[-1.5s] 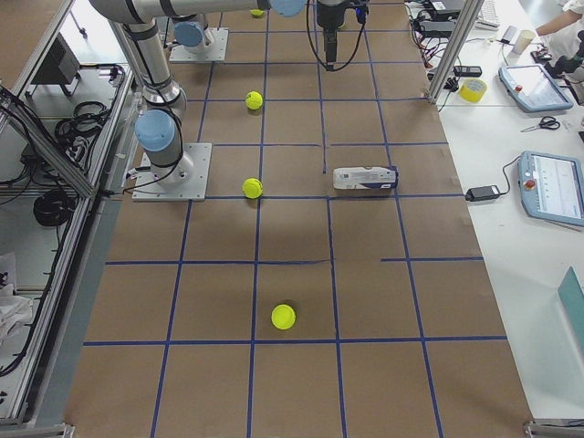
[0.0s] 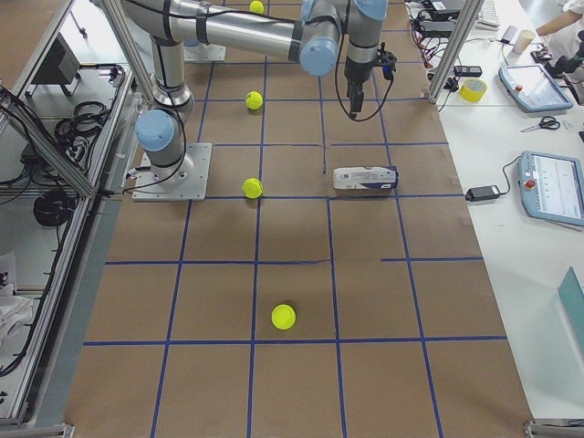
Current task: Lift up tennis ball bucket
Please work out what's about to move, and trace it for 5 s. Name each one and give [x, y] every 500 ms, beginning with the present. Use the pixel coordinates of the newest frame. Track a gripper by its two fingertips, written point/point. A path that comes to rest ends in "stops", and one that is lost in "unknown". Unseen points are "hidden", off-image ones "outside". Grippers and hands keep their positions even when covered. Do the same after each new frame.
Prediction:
white tennis ball can: [365, 178] [365, 178] [365, 178] [365, 178] [365, 178] [365, 178] [365, 169] [366, 156] [367, 143] [359, 121] [350, 98]
robot's right gripper: [351, 100]/[354, 119] [368, 145]/[371, 165] [371, 160]/[375, 180] [368, 166]/[372, 186] [365, 171]/[369, 190] [363, 171]/[367, 191] [363, 172]/[366, 192] [364, 173]/[368, 188] [364, 148]/[370, 162] [351, 112]/[363, 122] [343, 93]/[360, 97]

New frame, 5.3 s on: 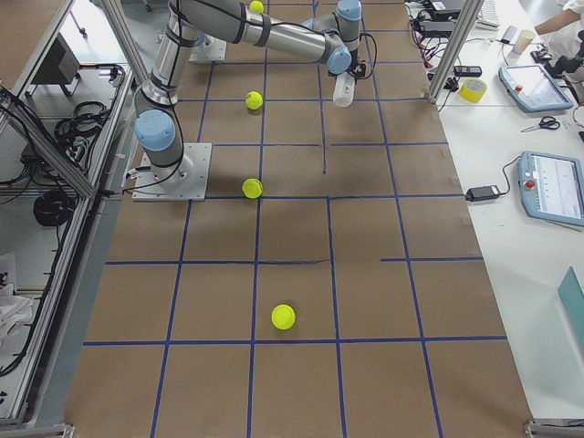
white tennis ball can: [345, 84] [335, 78] [327, 74] stops
robot's left gripper: outside outside outside outside outside outside outside outside outside/[312, 5] [320, 22]/[321, 25] [322, 37]/[324, 40]
robot's right gripper: [337, 84]/[354, 84] [323, 75]/[339, 73] [318, 77]/[333, 75] [317, 79]/[333, 76] [315, 79]/[334, 76] [316, 75]/[336, 72] [322, 60]/[343, 60] [321, 43]/[344, 46] [321, 40]/[344, 49] [322, 45]/[338, 59] [320, 46]/[328, 63]

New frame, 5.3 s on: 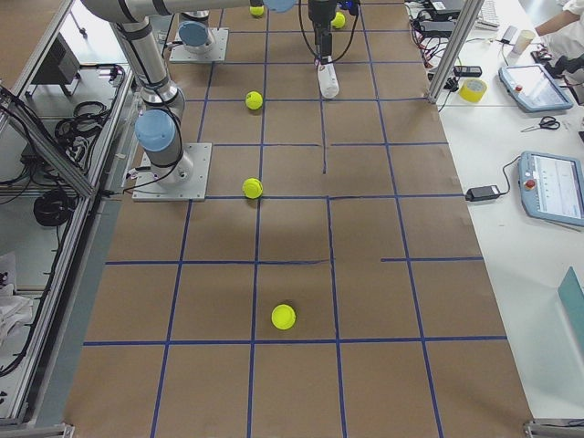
white tennis ball can: [327, 76] [327, 76] [327, 76] [329, 73] [334, 66] [338, 59] [343, 51] [341, 48] [340, 51] stops
robot's left gripper: [323, 44]/[325, 46] [323, 51]/[326, 52] [322, 56]/[325, 56] [322, 59]/[324, 59] [326, 53]/[327, 53] [339, 36]/[339, 36] [345, 28]/[345, 28] [342, 29]/[342, 29] [342, 32]/[342, 32] [340, 29]/[341, 36] [337, 13]/[338, 25]

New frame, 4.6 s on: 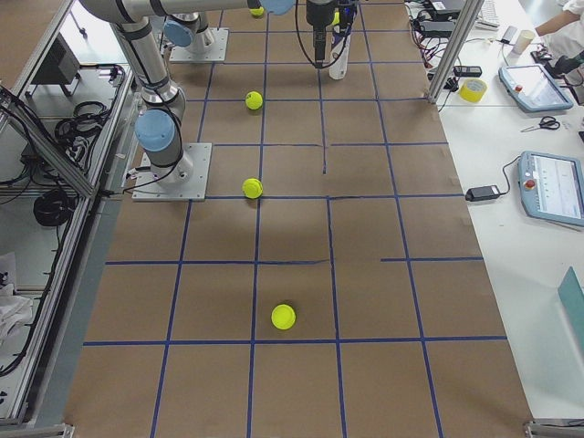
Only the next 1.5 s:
robot's left gripper: [340, 27]/[341, 36] [337, 10]/[338, 22] outside outside

